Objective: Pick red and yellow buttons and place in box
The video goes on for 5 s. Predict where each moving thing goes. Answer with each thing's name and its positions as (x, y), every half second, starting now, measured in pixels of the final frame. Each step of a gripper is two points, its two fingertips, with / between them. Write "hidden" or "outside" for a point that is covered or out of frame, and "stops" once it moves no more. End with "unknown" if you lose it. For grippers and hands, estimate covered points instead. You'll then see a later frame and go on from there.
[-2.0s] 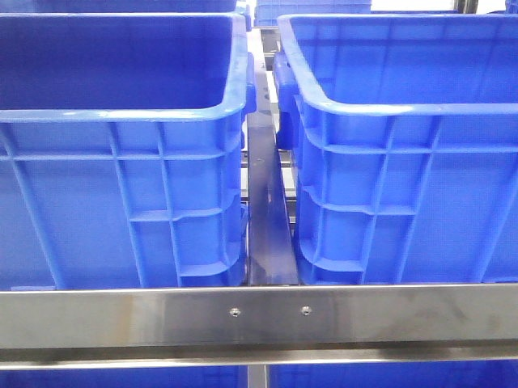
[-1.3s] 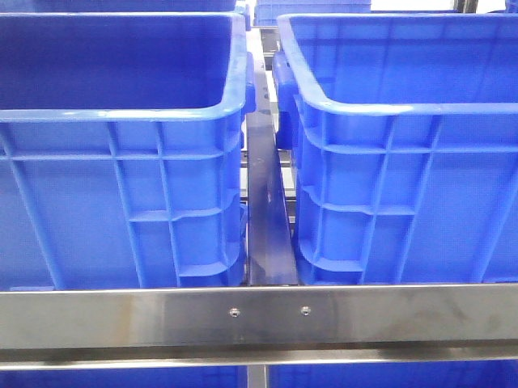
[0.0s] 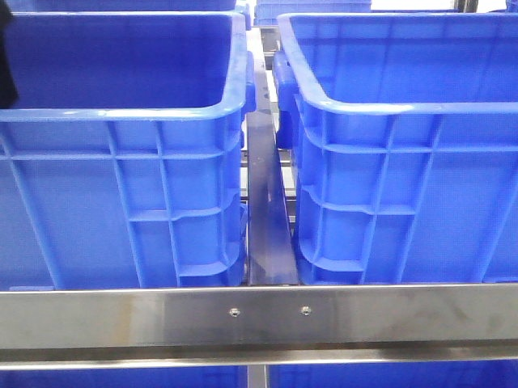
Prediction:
yellow push button: hidden hidden hidden (29, 97) (78, 3) (182, 0) (274, 0) stops
left gripper: (10, 107)/(0, 109) (39, 145)/(0, 150) (34, 158)/(4, 158) (39, 113)/(10, 101) (63, 36)/(73, 8) (172, 19)/(180, 0) (257, 28)/(267, 0) stops

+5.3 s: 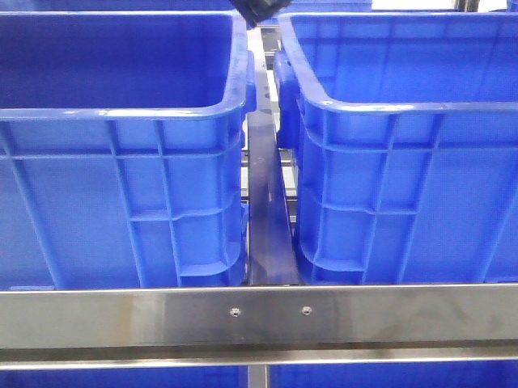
yellow push button: (270, 0) hidden (423, 40) (422, 63) (418, 103) (415, 115) stops
left gripper: (253, 27)/(264, 0) outside outside outside outside outside outside outside outside outside (159, 27)/(77, 12)
right gripper: outside outside (419, 4)/(450, 16) (411, 34)/(444, 40) (402, 79)/(434, 81) (397, 94)/(430, 97) (392, 88)/(432, 91) (403, 48)/(439, 54) (421, 0)/(445, 10) outside outside

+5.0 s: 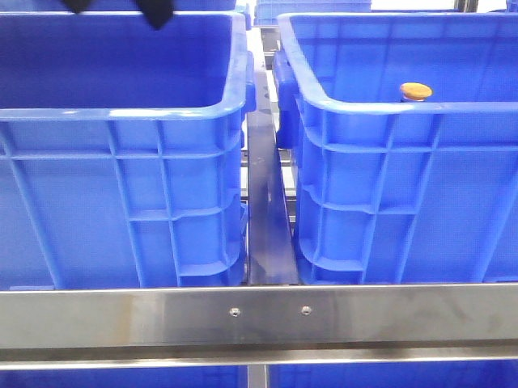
red push button: hidden hidden hidden hidden hidden (132, 52) (220, 4) (281, 3) (288, 4) stops
left gripper: (159, 27)/(77, 12) (98, 82)/(13, 77) (101, 138)/(6, 141) (108, 169)/(31, 170) (109, 135)/(58, 126) (130, 79)/(115, 60) (200, 37)/(215, 11) (262, 35)/(275, 8) stops

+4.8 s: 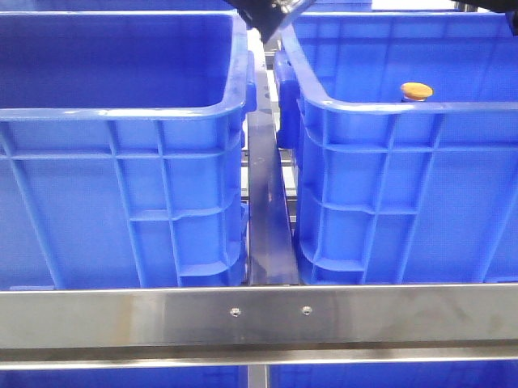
red push button: (288, 4) (293, 3) (299, 1) (303, 0) hidden (510, 63) (498, 98) (491, 114) (487, 115) stops
left gripper: (267, 39)/(280, 11) (261, 36)/(274, 9) (256, 33)/(268, 6) (248, 30)/(260, 3) (235, 26)/(246, 0) (235, 25)/(246, 0) (235, 23)/(247, 0) (235, 23)/(247, 0) (234, 22)/(247, 0) (234, 21)/(246, 0) outside
right gripper: outside outside outside outside outside outside (483, 88)/(516, 95) (479, 89)/(516, 95) (487, 76)/(516, 83) (510, 58)/(516, 65) outside

